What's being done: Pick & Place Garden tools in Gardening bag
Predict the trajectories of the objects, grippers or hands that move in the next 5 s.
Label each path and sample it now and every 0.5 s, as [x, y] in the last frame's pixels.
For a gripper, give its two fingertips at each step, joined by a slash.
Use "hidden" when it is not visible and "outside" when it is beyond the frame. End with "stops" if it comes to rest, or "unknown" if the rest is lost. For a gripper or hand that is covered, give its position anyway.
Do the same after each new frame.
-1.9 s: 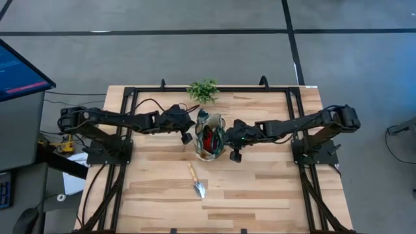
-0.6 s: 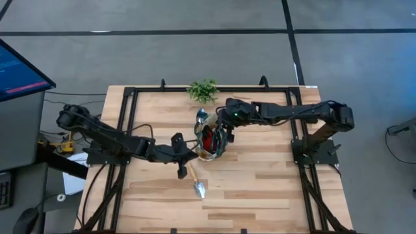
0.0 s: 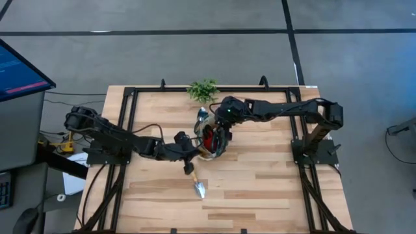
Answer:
green gardening bag: [211, 136] [212, 132] [213, 128] stops
robot's left gripper: [201, 152]/[201, 152] [200, 143]/[200, 143] [197, 130]/[197, 130] [195, 121]/[195, 121] [189, 110]/[189, 110] [182, 127]/[182, 127] [176, 166]/[176, 166] [176, 178]/[176, 178] [180, 181]/[180, 181] [182, 182]/[182, 183] [180, 187]/[180, 187]
robot's right gripper: [215, 123]/[215, 123] [220, 126]/[220, 126] [221, 128]/[221, 128] [221, 128]/[221, 128] [218, 125]/[218, 125] [211, 123]/[211, 123] [205, 159]/[205, 159] [198, 174]/[198, 174] [199, 179]/[199, 179] [200, 179]/[200, 179] [201, 185]/[201, 185]

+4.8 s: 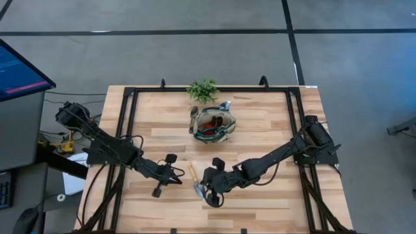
wooden-handled trowel: [197, 181] [197, 181] [198, 181] [201, 180] [205, 175] [205, 175] [206, 175] [206, 174] [207, 174] [208, 173] [211, 171]
robot's left gripper: [182, 183]/[182, 183] [184, 188]/[184, 188] [188, 191]/[188, 191] [201, 184]/[201, 184] stops
robot's right gripper: [201, 183]/[201, 183] [201, 185]/[201, 185] [204, 183]/[204, 183] [209, 182]/[209, 182] [214, 184]/[215, 184] [213, 190]/[215, 183] [211, 188]/[211, 181] [211, 181]/[212, 175] [213, 180]/[214, 174] [213, 174]/[213, 172] [219, 172]/[219, 172]

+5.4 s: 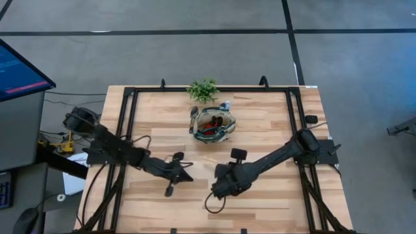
wooden-handled trowel: [220, 164] [218, 159] [215, 164] [213, 168] [209, 171] [208, 172] stops
robot's left gripper: [194, 181]/[194, 181] [185, 175]/[185, 175] [187, 169]/[187, 170] [191, 168]/[190, 175] [192, 170]/[191, 177] [201, 172]/[200, 179] [201, 174]/[200, 178] [201, 174]/[200, 178] [201, 174]/[200, 177] [201, 173]/[201, 176] [205, 174]/[204, 177]
robot's right gripper: [230, 167]/[230, 167] [231, 159]/[231, 159] [227, 169]/[227, 169] [225, 173]/[225, 173] [219, 173]/[219, 173] [219, 174]/[219, 174] [219, 174]/[219, 174] [219, 174]/[219, 174] [221, 173]/[221, 172] [220, 174]/[220, 174] [224, 177]/[224, 177]

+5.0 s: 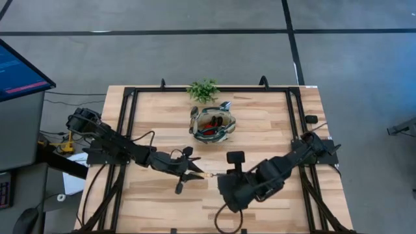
wooden-handled trowel: [210, 175] [209, 175] [209, 175] [210, 175] [211, 172] [213, 166] [213, 161] stops
robot's left gripper: [205, 174]/[204, 177] [204, 175]/[203, 178] [204, 176]/[203, 179] [204, 175]/[204, 178] [206, 174]/[205, 177] [208, 167]/[207, 170] [209, 163]/[208, 166] stops
robot's right gripper: [224, 177]/[224, 177] [227, 177]/[227, 177] [224, 179]/[224, 179] [239, 171]/[239, 171] [239, 164]/[239, 164] [229, 158]/[229, 158] [227, 151]/[227, 151] [228, 152]/[228, 152] [227, 162]/[225, 153] [225, 161]/[224, 154] [225, 161]/[225, 159]

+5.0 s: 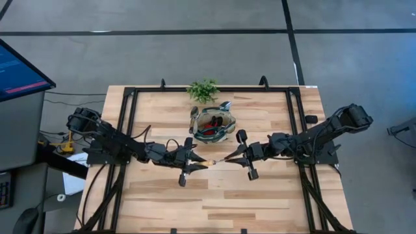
wooden-handled trowel: [213, 162] [214, 162] [214, 162] [223, 157] [229, 144] [226, 141] [225, 139] [223, 139] [221, 139] stops
robot's right gripper: [225, 161]/[225, 159] [225, 161]/[225, 160] [225, 161]/[225, 161] [231, 161]/[231, 161] [236, 143]/[236, 143] [228, 139]/[228, 139] [229, 138]/[229, 138] [225, 139]/[225, 139] [222, 139]/[222, 138] [227, 136]/[227, 128] [240, 141]/[239, 141]

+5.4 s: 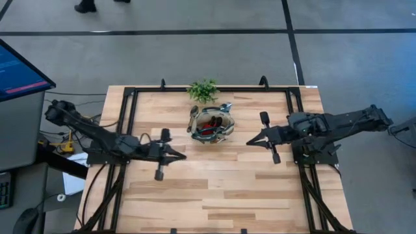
robot's left gripper: [188, 157]/[188, 157] [166, 151]/[166, 151] [163, 148]/[163, 148] [170, 130]/[170, 130] [154, 125]/[154, 125] [148, 124]/[148, 124] [148, 123]/[148, 123] [153, 128]/[153, 128] [164, 138]/[164, 138] stops
robot's right gripper: [246, 144]/[246, 144] [257, 139]/[257, 139] [264, 136]/[264, 136] [266, 136]/[266, 136] [276, 133]/[276, 133] [292, 128]/[292, 128] [296, 126]/[296, 126] [284, 133]/[284, 133] [265, 146]/[265, 146] [263, 150]/[263, 150] [263, 150]/[263, 150]

